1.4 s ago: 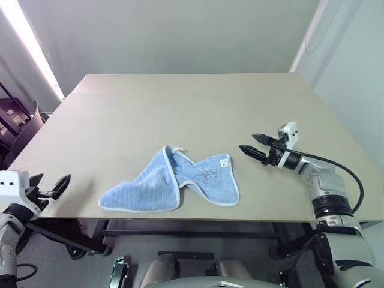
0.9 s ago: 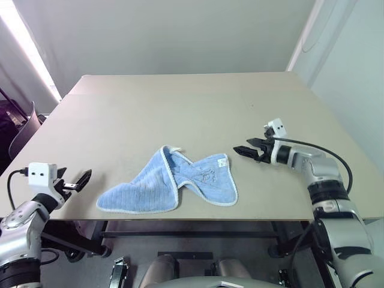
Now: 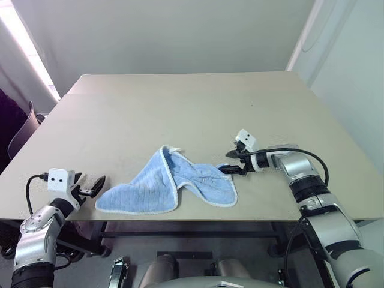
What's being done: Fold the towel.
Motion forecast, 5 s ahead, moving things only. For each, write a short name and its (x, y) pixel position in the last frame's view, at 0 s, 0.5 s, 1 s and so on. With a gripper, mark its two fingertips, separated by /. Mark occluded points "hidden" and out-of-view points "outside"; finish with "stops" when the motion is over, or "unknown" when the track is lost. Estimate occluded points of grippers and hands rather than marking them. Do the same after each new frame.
light blue towel: (169, 185) (169, 184) (169, 184) (170, 183) (171, 182) (172, 181) (154, 151) (162, 131) (173, 114) (177, 144) (179, 165)
left gripper: (82, 173)/(105, 176) (99, 163)/(120, 171) (116, 154)/(135, 166) (142, 161)/(156, 176) (153, 180)/(162, 190) (164, 199)/(167, 203) (106, 134)/(108, 136) (108, 99)/(110, 101) (109, 99)/(111, 102) (106, 142)/(108, 144) (104, 167)/(106, 170)
right gripper: (225, 155)/(218, 168) (221, 158)/(216, 166) (217, 161)/(215, 164) (215, 161)/(213, 163) (215, 160)/(213, 161) (214, 158)/(212, 160) (220, 129)/(218, 130) (225, 108)/(223, 109) (237, 101)/(235, 103) (245, 143)/(240, 148) (244, 175)/(240, 186)

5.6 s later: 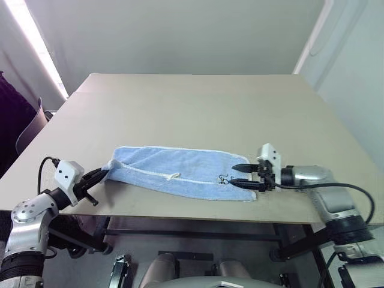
light blue towel: (184, 172) (183, 172) (183, 172) (177, 166) (177, 166) (172, 138) (169, 110) (175, 140) (179, 163) (176, 161) (176, 161)
left gripper: (106, 169)/(109, 171) (107, 171)/(109, 173) (108, 170)/(110, 172) (101, 158)/(104, 161) (97, 164)/(100, 166) (100, 116)/(102, 118) (100, 88)/(101, 90) (100, 132)/(102, 134) (101, 160)/(104, 162) (104, 146)/(112, 150) (90, 142)/(109, 148)
right gripper: (232, 167)/(229, 181) (235, 182)/(232, 198) (234, 188)/(230, 191) (235, 169)/(232, 172) (246, 169)/(243, 171) (243, 131)/(240, 132) (246, 103)/(244, 104) (248, 138)/(246, 140) (248, 158)/(245, 160) (236, 151)/(233, 153) (242, 138)/(232, 145)

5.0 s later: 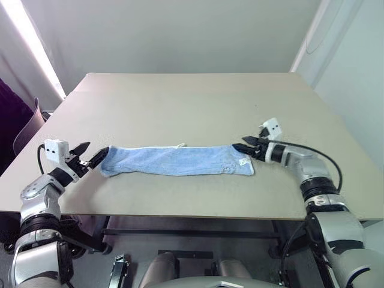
light blue towel: (176, 161) (176, 161) (175, 160) (175, 160) (183, 161) (186, 162) (187, 163) (187, 163) (185, 163) (182, 163) (182, 161)
left gripper: (90, 142)/(109, 148) (101, 153)/(118, 162) (112, 164)/(128, 176) (121, 173)/(135, 187) (121, 170)/(135, 185) (122, 171)/(136, 185) (121, 172)/(135, 187) stops
right gripper: (242, 138)/(232, 145) (241, 148)/(233, 149) (240, 157)/(234, 154) (238, 165)/(235, 162) (252, 164)/(249, 162) (258, 168)/(254, 165) (262, 169)/(257, 161) (269, 169)/(266, 162) (264, 175)/(260, 170) (255, 170)/(252, 169) (258, 156)/(255, 155)

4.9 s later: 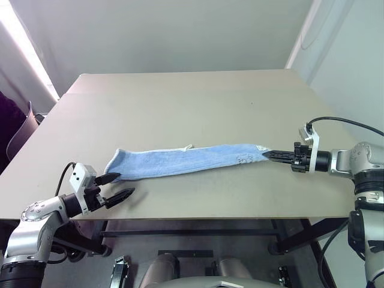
light blue towel: (185, 161) (171, 162) (163, 162) (162, 163) (162, 163) (162, 163) (162, 163) (163, 163) (167, 163) (163, 164) (145, 164)
left gripper: (121, 174)/(135, 188) (120, 174)/(135, 188) (120, 178)/(134, 192) (116, 177)/(131, 191) (112, 176)/(128, 189) (102, 172)/(119, 181) (92, 168)/(107, 169) (112, 170)/(117, 166) (122, 171)/(127, 167) (118, 173)/(121, 171) (99, 167)/(101, 166)
right gripper: (265, 155)/(262, 154) (227, 158)/(225, 157) (193, 166)/(191, 167) (179, 157)/(177, 168) (181, 155)/(177, 168) (181, 151)/(174, 166) (182, 141)/(174, 158) (194, 141)/(183, 154) (201, 139)/(189, 151) (206, 139)/(193, 150) (218, 152)/(211, 166)

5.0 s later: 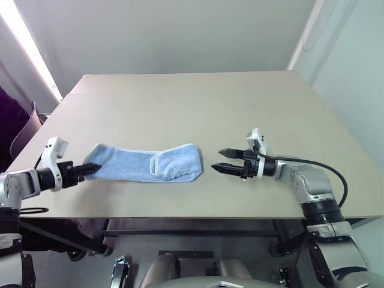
light blue towel: (145, 164) (166, 162) (175, 163) (175, 163) (178, 162) (177, 162) (173, 162) (168, 163) (167, 163) (162, 141) (174, 134)
left gripper: (99, 167)/(101, 166) (152, 151)/(154, 149) (182, 163)/(184, 161) (184, 143)/(193, 155) (176, 146)/(188, 158) (177, 143)/(188, 160) (159, 149)/(169, 173) (139, 164)/(151, 185) (135, 166)/(148, 187) (122, 164)/(137, 182) (112, 168)/(129, 184)
right gripper: (218, 152)/(211, 166) (221, 163)/(214, 178) (226, 164)/(217, 177) (226, 165)/(216, 178) (223, 162)/(212, 175) (216, 158)/(206, 167) (203, 163)/(196, 161) (185, 168)/(177, 161) (182, 168)/(178, 166) (174, 138)/(171, 136) (183, 137)/(181, 135)

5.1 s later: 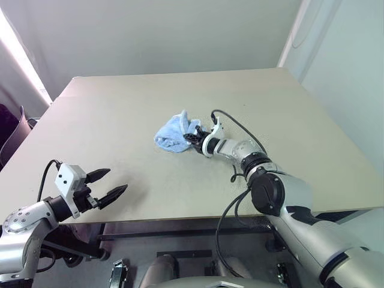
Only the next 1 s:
right gripper: (186, 139)/(184, 136) (188, 142)/(183, 130) (205, 142)/(201, 139)

